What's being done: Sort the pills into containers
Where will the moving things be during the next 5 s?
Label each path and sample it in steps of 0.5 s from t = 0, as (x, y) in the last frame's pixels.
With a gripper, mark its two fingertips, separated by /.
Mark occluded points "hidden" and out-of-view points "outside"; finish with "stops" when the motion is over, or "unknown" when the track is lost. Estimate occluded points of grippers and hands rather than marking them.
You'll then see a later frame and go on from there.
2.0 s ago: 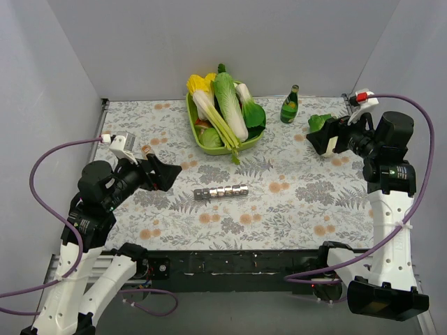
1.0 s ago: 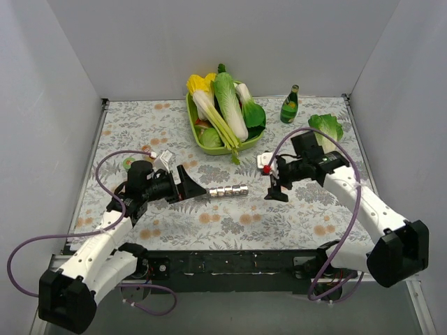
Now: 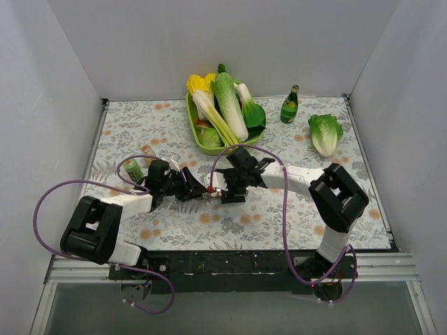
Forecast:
weekly pill organizer: (221, 192) (221, 192) (221, 192) (221, 192) (220, 189) (221, 181) (221, 181) (221, 181) (221, 181) (219, 191) (219, 195)
robot's left gripper: (202, 193)/(207, 190) (205, 191)/(209, 187) (208, 194)/(211, 191) (209, 194)/(211, 192) (209, 196)/(211, 195) (208, 202)/(210, 200) (201, 197)/(207, 192) (196, 194)/(208, 188) (196, 191)/(208, 186) (202, 186)/(209, 183) (207, 189)/(212, 186)
robot's right gripper: (229, 201)/(225, 183) (228, 199)/(226, 186) (227, 198)/(226, 188) (227, 197)/(226, 187) (227, 195)/(226, 185) (228, 190)/(228, 178) (221, 188)/(224, 172) (224, 187)/(227, 174) (223, 188)/(225, 179) (223, 196)/(223, 187) (223, 199)/(222, 191)

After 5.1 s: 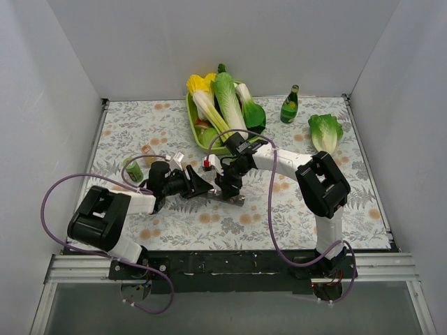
weekly pill organizer: (219, 195) (219, 195) (222, 189) (222, 189) (222, 191) (222, 191) (223, 189) (223, 184) stops
robot's left gripper: (207, 190)/(213, 186) (208, 191)/(212, 188) (207, 194)/(212, 190) (202, 186)/(211, 183) (208, 185)/(216, 181) (213, 183)/(218, 179) stops
robot's right gripper: (223, 199)/(222, 191) (223, 198)/(223, 190) (226, 191)/(227, 184) (226, 190)/(227, 184) (226, 192)/(226, 186) (226, 191)/(226, 185) (228, 187)/(229, 180) (230, 182)/(232, 176) (230, 174)/(232, 169) (231, 170)/(232, 168) (232, 171)/(234, 166)

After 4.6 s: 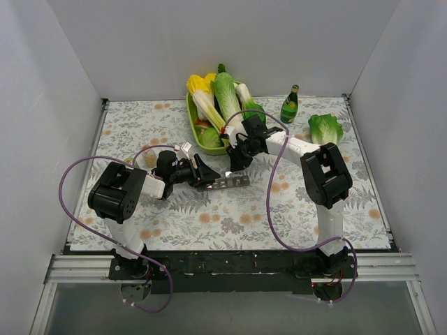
weekly pill organizer: (223, 184) (223, 184) (223, 184) (223, 184) (224, 184) (239, 190) stops
robot's left gripper: (214, 180)/(219, 176) (214, 179)/(220, 174) (208, 169)/(219, 163) (171, 138)/(188, 136) (156, 153)/(178, 151) (158, 160)/(179, 158) (167, 168)/(186, 164) (163, 166)/(183, 160) (143, 158)/(165, 151) (139, 155)/(159, 151) (140, 151)/(155, 148)
robot's right gripper: (231, 170)/(232, 169) (233, 174)/(237, 164) (243, 189)/(243, 175) (241, 190)/(238, 175) (242, 189)/(240, 179) (256, 198)/(257, 189) (260, 200)/(264, 181) (271, 178)/(280, 159) (274, 188)/(282, 171) stops

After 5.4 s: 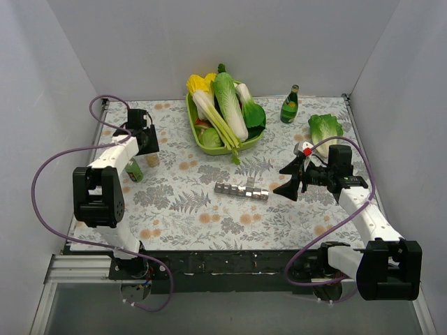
clear pill bottle: (150, 156) (156, 156) (194, 165) (239, 191) (248, 188) (250, 187) (251, 193) (252, 198) (252, 198) (253, 197) (257, 196)
robot's left gripper: (143, 153)/(153, 151) (147, 153)/(156, 151) (187, 162)/(195, 162) (233, 184)/(239, 186) (239, 181)/(247, 182) (240, 180)/(247, 180) (226, 169)/(239, 178) (235, 183)/(241, 204) (244, 185)/(248, 207) (249, 190)/(251, 198) (245, 188)/(251, 190)
robot's right gripper: (273, 189)/(279, 171) (273, 191)/(278, 172) (261, 198)/(261, 176) (245, 198)/(245, 177) (245, 204)/(247, 187) (245, 198)/(247, 186) (249, 207)/(247, 193) (251, 212)/(247, 198) (251, 212)/(247, 199) (251, 211)/(247, 198) (253, 206)/(252, 193)

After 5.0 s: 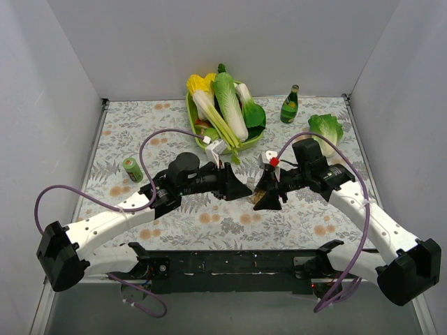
robot's left gripper: (245, 188)/(251, 191) (246, 186)/(252, 180) (230, 189)/(239, 202) (241, 186)/(244, 215) (250, 188)/(252, 212) (252, 189)/(253, 208) (251, 190)/(254, 200) (247, 191)/(253, 186) (248, 191)/(254, 186) (241, 197)/(254, 187) (227, 190)/(235, 216)
robot's right gripper: (253, 207)/(252, 193) (256, 199)/(256, 184) (259, 203)/(259, 188) (258, 209)/(256, 194) (258, 209)/(255, 195) (258, 209)/(255, 195) (258, 209)/(255, 194) (257, 202)/(256, 187) (257, 201)/(257, 187) (258, 200)/(259, 186) (258, 206)/(257, 191)

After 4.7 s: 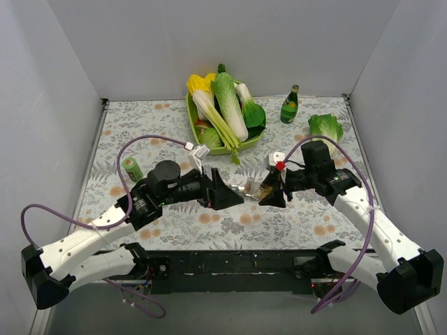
clear pill bottle: (261, 191) (261, 195) (261, 197) (261, 198) (261, 198) (263, 196) (265, 195) (266, 194) (267, 194) stops
pill bottle cap: (249, 187) (249, 192) (249, 195) (249, 195) (250, 194) hidden hidden hidden (182, 202) (182, 202) hidden
robot's left gripper: (230, 195)/(244, 199) (235, 187)/(241, 215) (246, 181)/(249, 209) (250, 185)/(253, 206) (251, 193)/(254, 200) (244, 197)/(250, 193) (224, 194)/(231, 190) (180, 204)/(188, 199) (173, 201)/(194, 190) (222, 191)/(227, 197) (248, 195)/(255, 195)

